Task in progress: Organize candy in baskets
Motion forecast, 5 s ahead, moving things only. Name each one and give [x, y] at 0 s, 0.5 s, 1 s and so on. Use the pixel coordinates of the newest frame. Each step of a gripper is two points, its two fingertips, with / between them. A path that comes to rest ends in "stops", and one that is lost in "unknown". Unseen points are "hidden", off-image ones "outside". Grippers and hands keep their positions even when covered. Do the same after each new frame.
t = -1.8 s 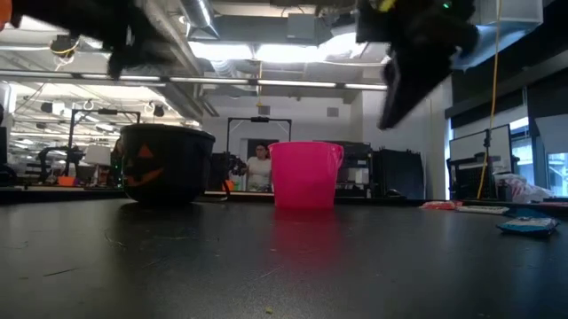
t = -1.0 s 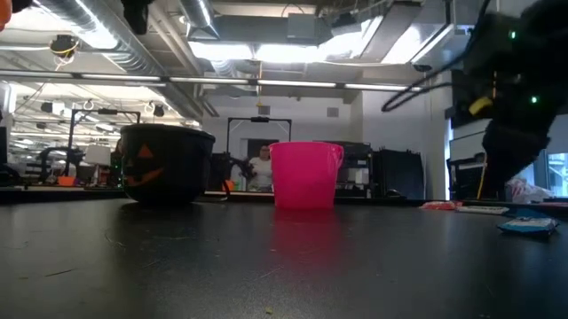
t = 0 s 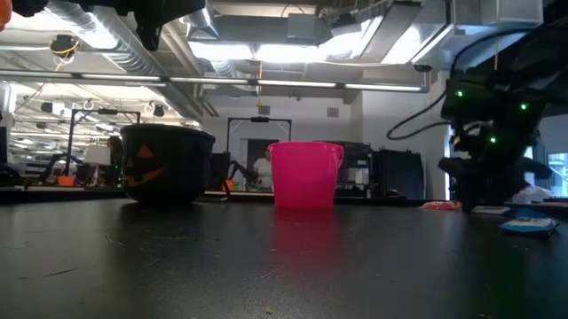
white candy bar with blue ends: [483, 210] [454, 189] [425, 168] [396, 136] [373, 78] [335, 59] [304, 54] [285, 64] [274, 68] [253, 66] [210, 64]
left gripper: [206, 5]/[200, 0] [208, 11]/[203, 0] [210, 17]/[207, 0] [219, 22]/[217, 1] [255, 27]/[256, 5] [281, 52]/[283, 27] [295, 69]/[297, 43] [288, 78]/[288, 53] [284, 86]/[285, 68] [268, 77]/[274, 72] [224, 76]/[227, 72]
right gripper: [467, 213]/[493, 207] [436, 188]/[457, 187] [405, 164]/[421, 167] [375, 127]/[388, 135] [352, 59]/[373, 73] [313, 38]/[330, 56] [286, 32]/[298, 51] [275, 43]/[282, 59] [263, 40]/[273, 58] [277, 32]/[290, 54] [304, 27]/[315, 54]

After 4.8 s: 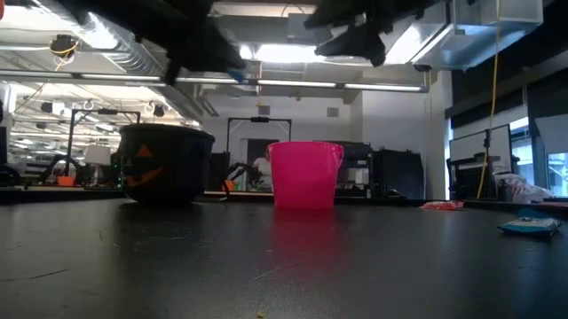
white candy bar with blue ends: [226, 56] [186, 77] [154, 93] hidden hidden hidden hidden hidden hidden hidden hidden
blue and white candy bar: [529, 223] [529, 223] [529, 223] [529, 223] [529, 223] [528, 224] [527, 224] [483, 191] [428, 148] [416, 171] [415, 209]
left gripper: [242, 67]/[246, 64] [195, 89]/[199, 85] [159, 106]/[164, 101] [161, 104]/[170, 96] outside outside outside outside [246, 19]/[244, 0] [258, 38]/[258, 17] [272, 61]/[276, 37]
right gripper: [304, 25]/[314, 52] [305, 30]/[315, 56] [305, 33]/[316, 58] [330, 49]/[340, 65] [419, 120]/[443, 117] [505, 192]/[543, 189] [523, 216]/[559, 222] [483, 183]/[508, 189] [428, 137]/[440, 139] [406, 158]/[415, 160] [393, 197]/[400, 199]

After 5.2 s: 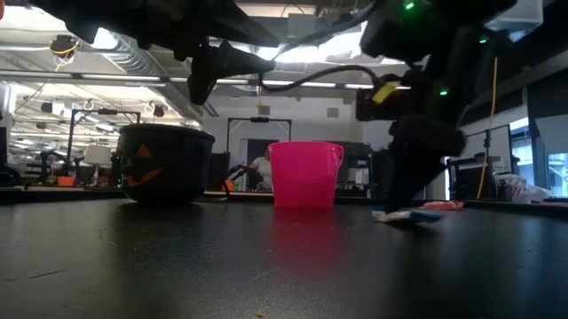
blue and white candy bar: [406, 215] [396, 214] [386, 214] [378, 216] [370, 217] [366, 214] [370, 198] [356, 165] [332, 120] [312, 83] [304, 80]
left gripper: [275, 66]/[280, 43] [274, 67]/[279, 43] [273, 67]/[278, 44] [273, 67]/[277, 44] [272, 68]/[277, 45] [270, 70]/[275, 47] [269, 71]/[274, 49] [276, 77]/[281, 54] [288, 87]/[293, 62] [298, 94]/[303, 68] [298, 93]/[304, 68]
right gripper: [384, 211]/[392, 212] [378, 203]/[387, 205] [374, 198]/[383, 200] [373, 197]/[383, 198] [372, 200]/[383, 200] [367, 210]/[379, 212] [362, 194]/[376, 197] [348, 161]/[361, 165] [328, 116]/[339, 121] [312, 79]/[321, 86] [305, 73]/[314, 78]

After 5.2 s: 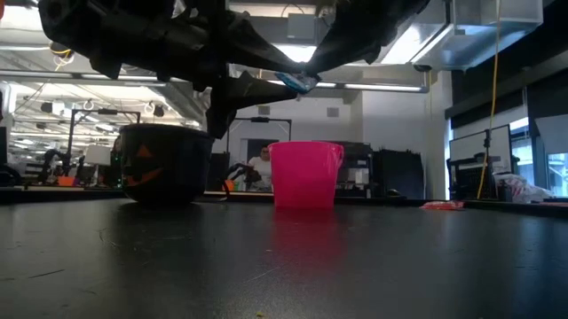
blue and white candy bar: [299, 79] [291, 90] [290, 89] [254, 68] hidden hidden hidden hidden hidden hidden hidden
left gripper: [298, 93]/[304, 69] [294, 91]/[300, 83] [294, 87]/[300, 80] [258, 66]/[264, 61] [217, 82]/[224, 77] [176, 98]/[185, 93] [177, 71]/[183, 61] outside outside outside outside
right gripper: [302, 69]/[310, 74] [296, 62]/[306, 70] [297, 50]/[304, 67] [315, 18]/[321, 24] [321, 15]/[323, 29] [326, 13]/[325, 35] [330, 20]/[332, 45] [359, 18]/[362, 39] [402, 66]/[411, 77] [429, 136]/[445, 138] [424, 159]/[441, 160]

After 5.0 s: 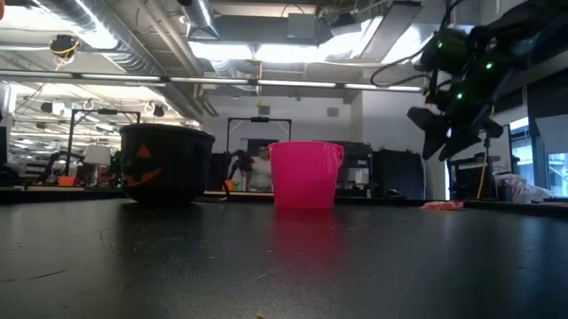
red candy packet: [442, 206] [442, 206] [442, 206] [442, 206] [437, 206] [422, 208] [415, 209] [412, 209] [403, 205] [390, 198] [355, 158]
right gripper: [424, 159]/[441, 160] [431, 187]/[458, 189] [435, 201]/[462, 201] [434, 203]/[457, 204] [426, 204]/[441, 206] [412, 198]/[420, 199] [402, 191]/[410, 192] [401, 204]/[414, 202] [396, 202]/[410, 202] [387, 188]/[399, 191] [359, 146]/[370, 152]

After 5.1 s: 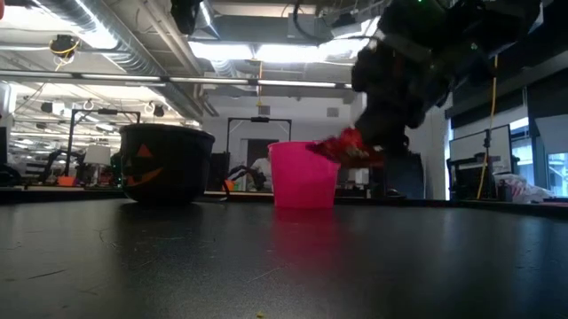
red candy packet: [348, 150] [311, 58] [308, 48] [304, 25] [295, 15] [283, 19] [280, 24] stops
left gripper: outside outside [253, 0]/[250, 0] [257, 0]/[255, 0] [266, 2]/[264, 0] [276, 4]/[274, 0] [278, 18]/[277, 0] [279, 17]/[279, 5] [276, 16]/[275, 4] [264, 12]/[263, 0] outside
right gripper: [353, 137]/[365, 144] [326, 47]/[329, 57] [323, 36]/[328, 46] [321, 13]/[325, 23] [309, 6]/[312, 15] [291, 15]/[292, 23] [288, 18]/[290, 26] stops

